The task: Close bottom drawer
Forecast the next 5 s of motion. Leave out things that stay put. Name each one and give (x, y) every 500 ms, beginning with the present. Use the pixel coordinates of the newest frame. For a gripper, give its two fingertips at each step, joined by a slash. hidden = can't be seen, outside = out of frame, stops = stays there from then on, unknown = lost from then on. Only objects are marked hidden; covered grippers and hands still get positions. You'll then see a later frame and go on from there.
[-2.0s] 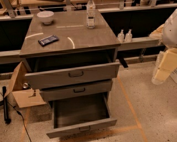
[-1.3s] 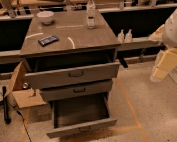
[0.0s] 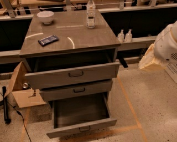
robot gripper with yellow fingers: (140, 68)/(139, 65) (125, 85)/(124, 83) (110, 100)/(110, 98) (109, 101)/(109, 98) (108, 103)/(107, 101) (104, 105)/(104, 102) (103, 106)/(103, 103) (106, 108)/(106, 106) (108, 110)/(108, 108) (110, 111)/(110, 109) (109, 117)/(109, 115)

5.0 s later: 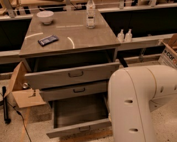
gray drawer with black handle: (81, 115) (81, 115) (81, 115) (81, 115) (81, 115) (81, 115) (81, 115) (81, 113) (80, 110) (80, 106) (79, 103)
robot gripper with yellow fingers: (109, 117)/(109, 115) (105, 121)/(105, 118) (103, 124)/(103, 121) (104, 128)/(105, 126) (103, 131)/(105, 129) (103, 131)/(104, 129) (102, 128)/(103, 126) (101, 125)/(103, 123) (99, 122)/(101, 120) (96, 117)/(97, 115) (93, 113)/(94, 111)

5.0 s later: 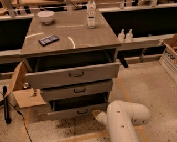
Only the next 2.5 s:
gray drawer with black handle: (79, 103) (79, 100) (78, 99) (78, 98) stops
robot gripper with yellow fingers: (93, 113)/(94, 111) (91, 109)/(92, 107) (90, 106)/(91, 104) (89, 104)/(90, 103) (90, 105)/(91, 103) (94, 109)/(95, 108)

